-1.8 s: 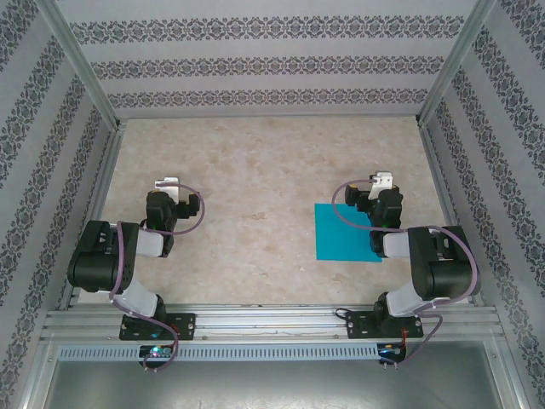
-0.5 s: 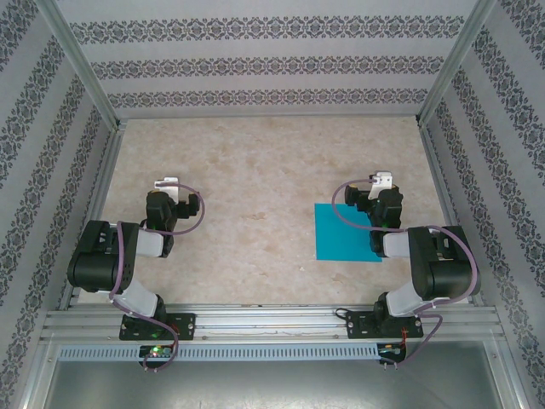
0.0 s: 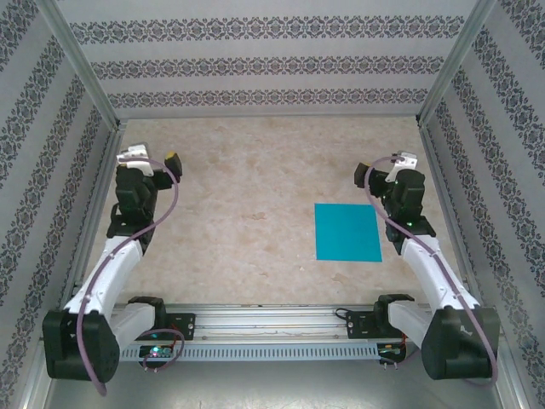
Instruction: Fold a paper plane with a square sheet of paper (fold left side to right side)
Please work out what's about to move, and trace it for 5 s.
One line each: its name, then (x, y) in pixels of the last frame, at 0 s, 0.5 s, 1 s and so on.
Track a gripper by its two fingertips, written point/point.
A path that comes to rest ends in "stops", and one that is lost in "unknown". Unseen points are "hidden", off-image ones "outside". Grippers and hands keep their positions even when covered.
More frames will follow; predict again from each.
blue paper sheet: (347, 232) (347, 232) (334, 229) (291, 225) (278, 225) (278, 225) (277, 225) (276, 224) (278, 221) (281, 215) (284, 201)
robot's left gripper: (137, 160)/(171, 155) (188, 208)/(209, 199) (204, 217)/(221, 208) (200, 214)/(217, 206) (210, 216)/(220, 211) (248, 229)/(253, 227) (255, 238)/(257, 237) (257, 237)/(258, 236) (257, 236)/(261, 234) (237, 210)/(250, 205) (227, 187)/(239, 188)
robot's right gripper: (364, 165)/(393, 172) (329, 207)/(354, 219) (312, 220)/(336, 232) (264, 216)/(287, 228) (253, 215)/(277, 226) (282, 201)/(309, 207) (281, 208)/(308, 210) (275, 212)/(302, 213) (274, 220)/(292, 220) (277, 216)/(285, 217) (287, 187)/(291, 187)

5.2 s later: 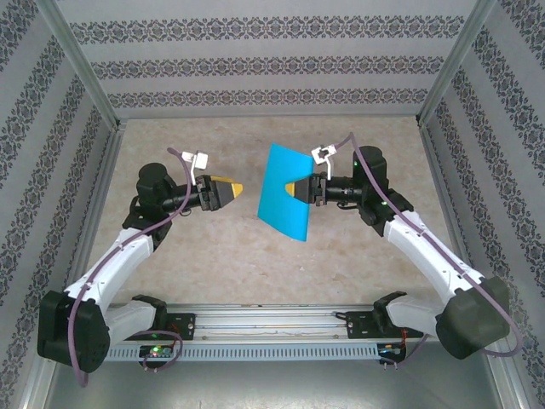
blue paper sheet: (285, 193) (267, 197) (271, 209) (272, 222) (267, 233) (269, 233) (278, 233) stops
robot's left gripper: (235, 183)/(242, 188) (261, 191)/(261, 194) (261, 192)/(261, 192) (253, 223)/(253, 223) (249, 230)/(251, 229) (250, 224)/(257, 220) (266, 221)/(274, 217) (270, 221)/(276, 218) (272, 221)/(274, 220) stops
robot's right gripper: (285, 188)/(288, 187) (270, 192)/(273, 190) (287, 188)/(300, 185) (301, 207)/(311, 210) (292, 230)/(292, 230) (292, 231)/(292, 231) (291, 230)/(291, 230) (289, 228)/(289, 228) (290, 226)/(292, 227) (287, 219)/(298, 224) (283, 226)/(283, 226)

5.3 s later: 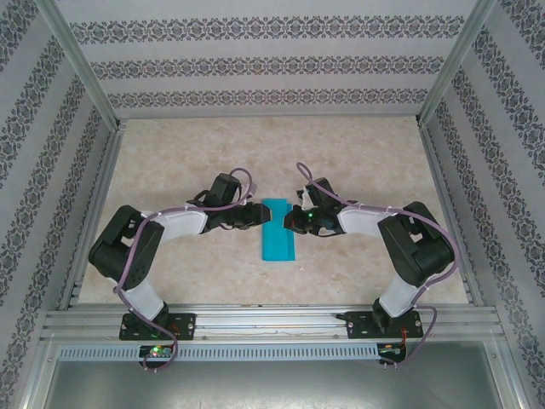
robot's left gripper: (264, 221)/(272, 219) (262, 229)/(273, 227) (265, 230)/(275, 229) stops
robot's right gripper: (284, 226)/(284, 226) (287, 229)/(287, 229) (288, 230)/(288, 230) (288, 223)/(297, 226) (303, 220)/(314, 225) (304, 223)/(315, 227) (304, 223)/(315, 227) (300, 226)/(307, 229) (288, 230)/(289, 231) (288, 235)/(288, 235) (288, 235)/(288, 235)

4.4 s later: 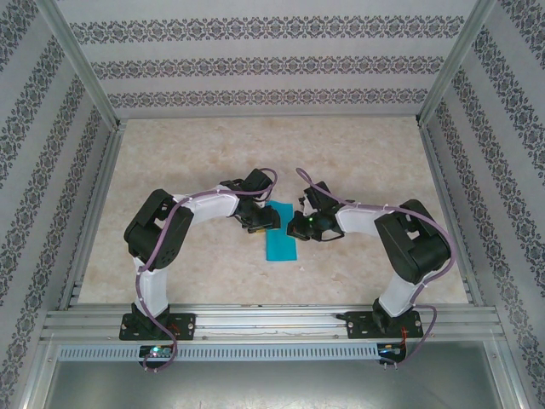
robot's left gripper: (265, 232)/(277, 230) (265, 230)/(279, 229) (259, 236)/(273, 234) (260, 236)/(273, 234) (259, 237)/(272, 234) (259, 237)/(272, 235) (259, 237)/(272, 235) (259, 236)/(273, 234) (272, 221)/(274, 221) (278, 231)/(278, 231) (273, 236)/(273, 236)

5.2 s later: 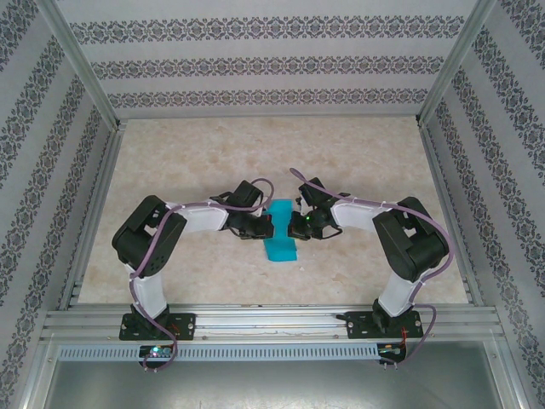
robot's left gripper: (271, 236)/(271, 236) (257, 235)/(257, 235) (275, 237)/(275, 237) (274, 240)/(274, 240) (274, 240)/(274, 240) (274, 240)/(274, 240) (275, 239)/(275, 239) (272, 243)/(273, 243) (267, 258)/(267, 258) (263, 257)/(263, 257) (274, 253)/(274, 253)
robot's right gripper: (291, 237)/(291, 237) (291, 236)/(291, 236) (291, 236)/(291, 237) (290, 236)/(290, 237) (290, 236)/(290, 236) (284, 225)/(284, 225) stops

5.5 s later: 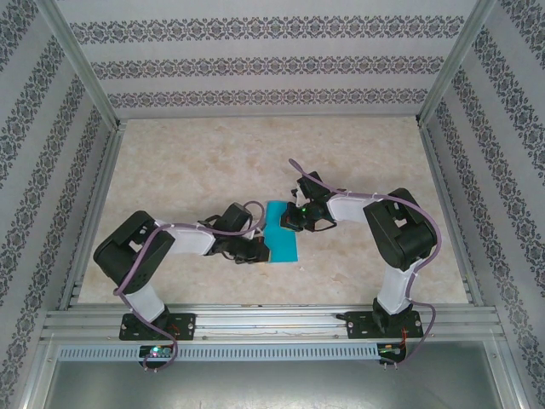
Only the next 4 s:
robot's left gripper: (269, 261)/(270, 261) (268, 235)/(268, 235) (269, 235)/(269, 235) (270, 236)/(270, 236) (270, 236)/(270, 236) (270, 235)/(271, 235) (274, 230)/(274, 230) (274, 230)/(274, 230) (266, 222)/(267, 222)
robot's right gripper: (283, 226)/(283, 226) (283, 226)/(283, 226) (282, 226)/(282, 226) (284, 223)/(284, 223) (285, 239)/(285, 239) (288, 247)/(288, 248) stops

